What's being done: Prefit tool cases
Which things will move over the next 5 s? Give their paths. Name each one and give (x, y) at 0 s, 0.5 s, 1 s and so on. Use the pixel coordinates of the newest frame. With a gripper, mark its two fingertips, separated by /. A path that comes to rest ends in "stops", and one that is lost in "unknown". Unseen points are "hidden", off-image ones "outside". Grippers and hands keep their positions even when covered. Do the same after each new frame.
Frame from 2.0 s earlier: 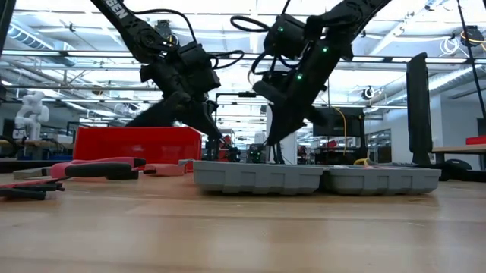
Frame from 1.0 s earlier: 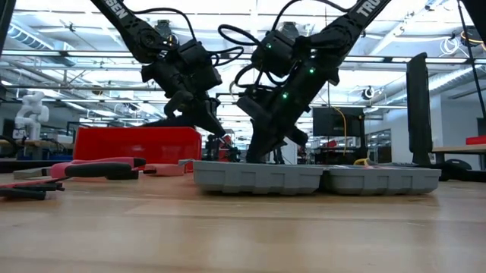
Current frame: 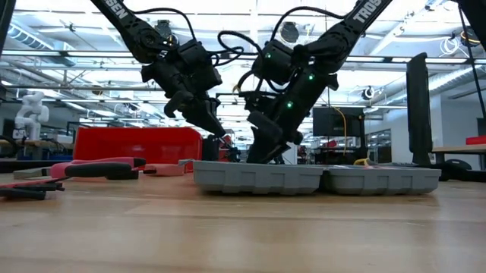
gray plastic tool case: (316, 177) (316, 177) (316, 177) (316, 177) (316, 177) (316, 177) (316, 177) (316, 177) (316, 177) (304, 177) (302, 177)
pink screwdriver bit holder: hidden hidden (278, 147) (318, 131) (349, 132) (353, 151) (345, 166) (345, 166) (343, 167) (324, 166) (319, 165)
robot's right gripper: (249, 165)/(257, 165) (255, 190)/(260, 190) (260, 158)/(263, 158) (322, 132)/(321, 132) (372, 128)/(364, 126) (361, 149)/(351, 146) (362, 148)/(338, 139) (345, 150)/(345, 150) (357, 152)/(357, 152) (337, 164)/(337, 164) (318, 158)/(318, 158)

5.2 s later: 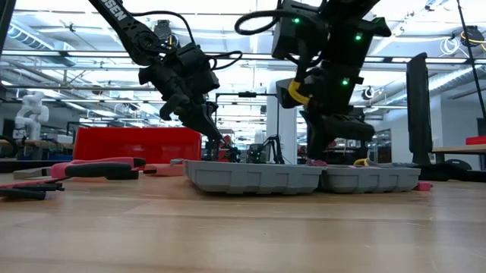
gray plastic tool case: (302, 177) (304, 179) (304, 179) (303, 179) (302, 180) (291, 180) (278, 180) (261, 180) (253, 180) (244, 180) (234, 180)
pink screwdriver bit holder: (318, 165) (326, 166) (330, 166) (332, 167) (333, 167) (331, 167) (328, 166) (324, 166) (320, 165) (319, 165) (309, 165)
robot's left gripper: (220, 138)/(220, 138) (219, 137)/(219, 137) (233, 124)/(233, 124) (264, 128)/(264, 128) (277, 159)/(277, 159) stops
robot's right gripper: (312, 156)/(312, 156) (316, 163)/(316, 163) (324, 162)/(324, 162) (333, 145)/(333, 145) (332, 161)/(332, 161) (325, 158)/(325, 158) (327, 167)/(327, 167) (319, 165)/(319, 165) (307, 161)/(307, 161) (316, 165)/(316, 165) (301, 160)/(301, 160)

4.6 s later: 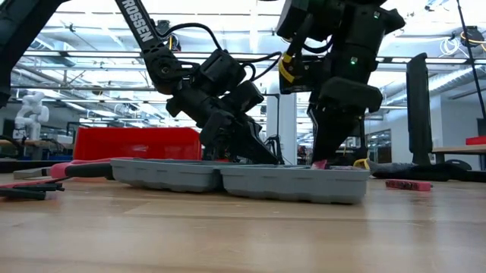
gray plastic tool case: (241, 180) (232, 180) (228, 180) (228, 180) (219, 182) (209, 184) (244, 185) (289, 182) (296, 180) (295, 180) (285, 180)
pink screwdriver bit holder: (319, 165) (307, 165) (295, 165) (295, 165) (296, 165) (297, 166) (316, 167) (338, 167) stops
pink and black pliers: (80, 168) (78, 168) (64, 168) stops
robot's left gripper: (275, 162)/(275, 162) (275, 162)/(275, 162) (275, 162)/(275, 162) (275, 162)/(275, 162) (264, 164)/(264, 164) (204, 148)/(204, 148) (250, 176)/(250, 176) (275, 178)/(275, 178) stops
robot's right gripper: (317, 165)/(317, 165) (297, 158)/(297, 158) (303, 167)/(303, 167) (299, 142)/(299, 142) (305, 150)/(305, 150) (314, 149)/(314, 149) (320, 180)/(320, 180) (313, 132)/(313, 132) (335, 156)/(335, 156) (354, 160)/(354, 160) (347, 173)/(347, 173)

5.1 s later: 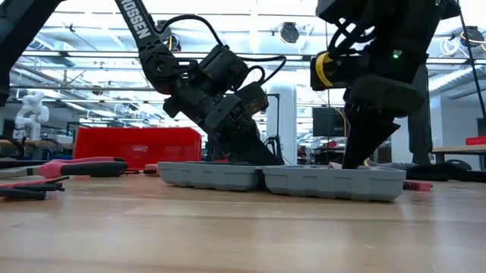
pink screwdriver bit holder: (336, 167) (339, 167) (348, 167) (351, 168) (348, 168) (347, 168) (347, 168) (347, 168) hidden hidden hidden
robot's left gripper: (276, 180)/(276, 180) (277, 179)/(277, 179) (277, 179)/(277, 179) (277, 179)/(277, 179) (277, 179)/(277, 179) (277, 179)/(277, 179) (277, 179)/(277, 179) (277, 179)/(277, 179) (277, 179)/(277, 179) (278, 168)/(278, 168) (281, 129)/(281, 129)
robot's right gripper: (346, 171)/(346, 171) (320, 156)/(320, 156) (336, 164)/(336, 164) (352, 161)/(352, 161) (346, 166)/(346, 166) (346, 164)/(346, 164) (349, 153)/(349, 153) (348, 167)/(348, 167) (345, 170)/(345, 170) (394, 118)/(394, 118) (415, 158)/(416, 158)

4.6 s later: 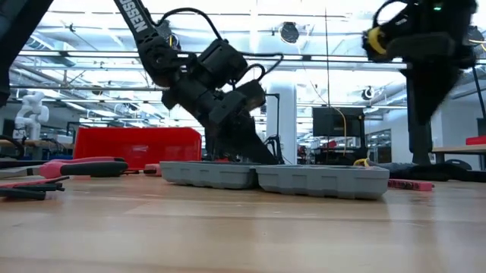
pink screwdriver bit holder: (410, 185) (410, 185) (410, 185) (410, 185) (410, 185) (416, 179) (429, 163) (429, 152) (429, 141) (394, 139) (380, 140)
robot's left gripper: (276, 162)/(276, 162) (279, 133)/(279, 133) (269, 147)/(269, 147) (265, 154)/(265, 154) (265, 155)/(265, 155) (266, 154)/(266, 154) (258, 142)/(258, 142) (307, 138)/(307, 138) (302, 166)/(302, 166) (284, 146)/(284, 146) (206, 176)/(206, 176)
robot's right gripper: (419, 121)/(419, 121) (413, 165)/(416, 166) (397, 164)/(410, 165) (393, 174)/(409, 175) (411, 203)/(426, 200) (407, 191)/(414, 190) (422, 165)/(430, 165) (447, 148)/(456, 150) (442, 144)/(451, 146) (371, 140)/(379, 143) (371, 140)/(378, 143)

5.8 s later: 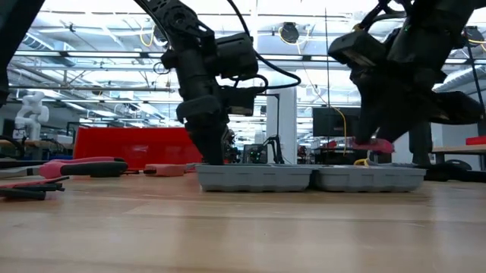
gray plastic tool case: (310, 177) (313, 177) (316, 177) (319, 177) (319, 177) (320, 177) stops
pink screwdriver bit holder: (371, 145) (377, 153) (384, 161) (390, 168) (388, 168) (386, 167) (386, 167) (387, 169) hidden hidden hidden
robot's left gripper: (220, 175)/(220, 175) (233, 172)/(233, 172) (232, 172)/(232, 172) (235, 171)/(235, 171) (236, 170)/(236, 170) (236, 170)/(236, 170) (237, 170)/(237, 170) (237, 170)/(237, 170) (239, 169)/(239, 169) (247, 105)/(247, 105) (218, 39)/(218, 39)
robot's right gripper: (361, 143)/(370, 148) (378, 141)/(389, 141) (372, 156)/(383, 155) (373, 172)/(385, 172) (369, 164)/(393, 163) (390, 156)/(402, 154) (385, 157)/(385, 157) (387, 170)/(387, 170) (378, 147)/(378, 147) (365, 95)/(365, 95) (313, 77)/(313, 77)

